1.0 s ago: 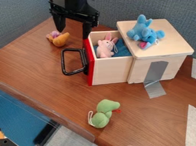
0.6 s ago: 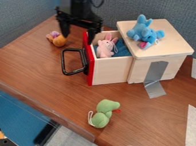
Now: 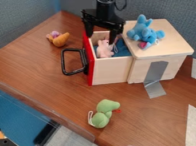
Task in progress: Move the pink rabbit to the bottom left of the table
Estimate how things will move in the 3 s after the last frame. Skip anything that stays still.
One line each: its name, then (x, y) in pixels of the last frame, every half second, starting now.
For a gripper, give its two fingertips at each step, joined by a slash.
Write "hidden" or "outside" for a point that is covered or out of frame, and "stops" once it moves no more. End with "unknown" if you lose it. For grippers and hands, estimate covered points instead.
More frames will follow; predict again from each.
pink plush rabbit: (106, 47) (106, 47) (104, 46) (103, 45) (94, 20) (36, 40) (16, 64)
black robot gripper: (89, 37)/(111, 44) (96, 44)/(116, 50) (95, 43)/(110, 48) (95, 43)/(104, 46) (84, 14)/(92, 16) (26, 34)/(33, 36) (6, 60)/(15, 62)

